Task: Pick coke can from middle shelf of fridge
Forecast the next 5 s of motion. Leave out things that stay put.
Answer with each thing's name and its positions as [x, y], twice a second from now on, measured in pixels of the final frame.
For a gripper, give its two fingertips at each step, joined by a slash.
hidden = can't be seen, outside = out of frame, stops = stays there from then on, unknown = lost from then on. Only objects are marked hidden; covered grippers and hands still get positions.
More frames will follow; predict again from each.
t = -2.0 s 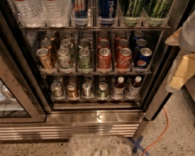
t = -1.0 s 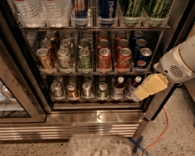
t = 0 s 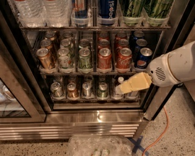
robot gripper with yellow fingers: [117, 90]/[146, 69] [105, 92]/[135, 74] [95, 94]/[126, 80] [90, 93]/[120, 83] [87, 84]/[117, 79] [87, 81]/[118, 78] [86, 80]/[118, 78] [92, 76]/[117, 74] [98, 70]/[111, 70] [96, 67]/[112, 66] [94, 64]/[114, 62]

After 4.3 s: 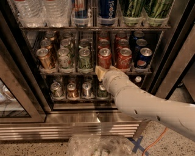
red coke can: [105, 59] [105, 59] [105, 59] [105, 59] [104, 59] [104, 59] [104, 59] [104, 59] [104, 59] [102, 58] [100, 56]
robot gripper with yellow fingers: [97, 68]/[112, 67] [95, 65]/[113, 64] [93, 63]/[113, 61] [91, 62]/[112, 60] [91, 60]/[112, 58] [92, 58]/[113, 56] [93, 57]/[112, 54] [95, 56]/[112, 54] [95, 56]/[112, 55] [93, 54]/[110, 51] [91, 52]/[109, 48]

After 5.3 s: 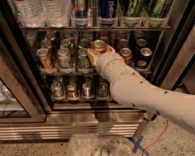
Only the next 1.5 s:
red coke can: [99, 55] [92, 62] [91, 65] [94, 66]
robot gripper with yellow fingers: [89, 51]/[108, 46] [82, 58]/[100, 52] [82, 61]/[98, 56] [85, 62]/[100, 57]

